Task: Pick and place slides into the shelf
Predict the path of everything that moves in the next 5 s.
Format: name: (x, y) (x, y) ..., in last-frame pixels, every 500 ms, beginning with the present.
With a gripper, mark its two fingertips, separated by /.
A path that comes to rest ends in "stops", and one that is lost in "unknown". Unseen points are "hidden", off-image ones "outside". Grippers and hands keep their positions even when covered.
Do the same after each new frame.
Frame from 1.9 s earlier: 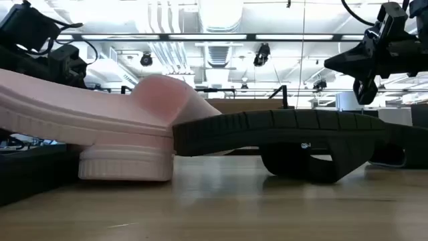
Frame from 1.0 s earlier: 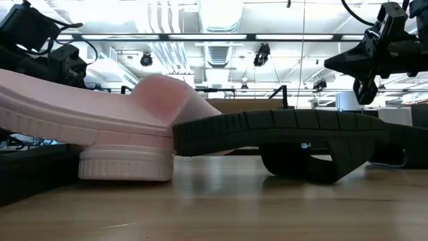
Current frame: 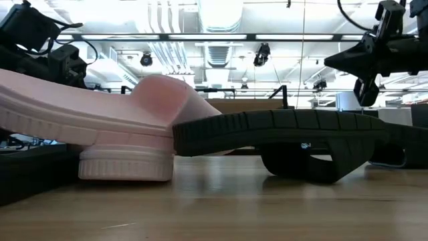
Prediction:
robot's left gripper: (102, 111)/(103, 110) (102, 111)/(103, 110) (107, 103)/(107, 102) (120, 60)/(120, 59) (111, 13)/(110, 11) outside outside outside outside outside (90, 39)/(89, 37)
robot's right gripper: (324, 62)/(324, 62) (322, 67)/(322, 67) (329, 29)/(329, 29) outside (250, 15)/(250, 15) (233, 25)/(233, 25) outside (209, 40)/(209, 40) (220, 27)/(223, 30) outside (170, 29)/(194, 48)

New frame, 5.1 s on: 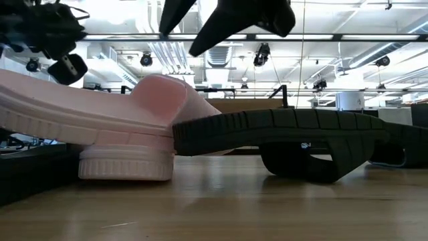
pink slide sandal: (108, 114) (113, 108) (128, 99) (151, 96) (158, 38) (167, 40) (188, 56) (213, 71) (219, 58) (221, 110) (229, 139)
robot's left gripper: (83, 37)/(81, 34) (76, 32)/(74, 29) (76, 32)/(74, 30) (76, 32)/(74, 30) (78, 34)/(76, 31) (91, 49)/(90, 47) (101, 61)/(101, 59) (102, 62)/(101, 61) (101, 65)/(100, 64) stops
robot's right gripper: (166, 38)/(190, 55) (167, 71)/(186, 77) (182, 108)/(198, 107) (190, 115)/(191, 115) (168, 25)/(168, 25) (171, 43)/(172, 43) (200, 76)/(200, 76) (221, 80)/(221, 80) (214, 66)/(214, 66) (221, 116)/(221, 116) (232, 138)/(233, 133)

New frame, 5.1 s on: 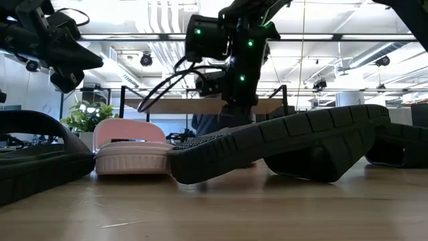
pink slide sandal: (231, 145) (231, 145) (231, 145) (231, 145) (231, 145) (234, 145) (237, 145) (243, 145) (253, 146) (258, 146) (257, 146)
pink slide sandal: (133, 147) (133, 147) (133, 147) (134, 147) (137, 147) (188, 140) (239, 133) (274, 127) (287, 125) (300, 123) (303, 122)
black slide sandal: (281, 145) (281, 145) (281, 145) (280, 145) (279, 145) (279, 145) (279, 145) (281, 144) (285, 143) (290, 140) (292, 137)
robot's right gripper: (230, 137)/(232, 130) (219, 113)/(222, 106) (165, 105)/(164, 98) (136, 131)/(139, 122) (138, 129)/(141, 125) (182, 64)/(183, 64) (249, 86)/(249, 86) (267, 100)/(267, 100) (285, 96)/(285, 96) (294, 101)/(294, 101) (305, 116)/(305, 116)

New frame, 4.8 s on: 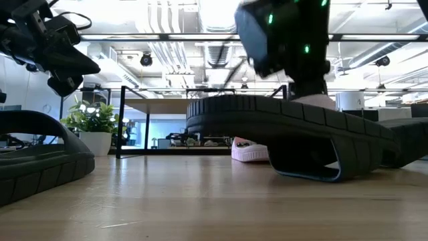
pink slide sandal: (309, 122) (293, 123) (298, 121) (281, 115) (251, 118) (226, 128) (219, 120) (224, 132) (224, 139) hidden hidden
black slide sandal: (294, 136) (290, 139) (275, 147) (260, 152) (249, 155) stops
black slide sandal: (393, 143) (391, 143) (386, 143) (383, 144) stops
wooden shelf with black frame: (203, 121) (196, 121) (178, 121) (171, 121) (171, 121) (171, 121) (179, 121) (179, 121) (187, 120) (191, 120) (199, 120)
robot's right gripper: (305, 110)/(305, 110) (267, 120)/(267, 120) (295, 118)/(295, 118) (286, 96)/(286, 96) (233, 120)/(233, 120) (232, 125)/(232, 125) (241, 119)/(241, 119) (239, 126)/(239, 126) (238, 121)/(238, 121) (245, 125)/(245, 125) (251, 133)/(255, 127)

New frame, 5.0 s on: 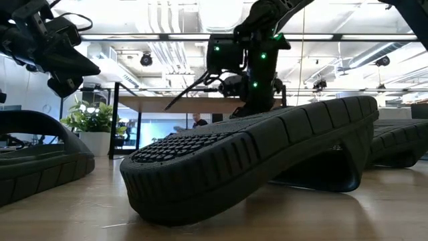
robot's right gripper: (251, 133)/(255, 127) (212, 107)/(221, 107) (183, 125)/(183, 125) (170, 130)/(170, 130) (193, 136)/(194, 136) (196, 153)/(196, 153) (205, 126)/(206, 126) (241, 135)/(241, 134) (269, 152)/(269, 152) (279, 143)/(280, 143) (240, 133)/(240, 133)

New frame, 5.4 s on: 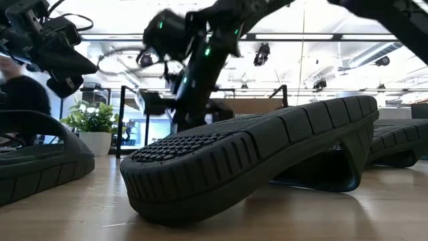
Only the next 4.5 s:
black slide sandal: (248, 157) (248, 157) (248, 157) (248, 157) (248, 157) (248, 157) (224, 139) (205, 127) (201, 136) (197, 146)
robot's right gripper: (172, 142)/(172, 142) (161, 153)/(162, 153) (201, 155)/(201, 155) (177, 139)/(178, 139) (199, 126)/(199, 126) (276, 74)/(278, 76) (367, 157)/(380, 157) (244, 104)/(253, 103) (236, 95)/(244, 94) (221, 112)/(233, 115)

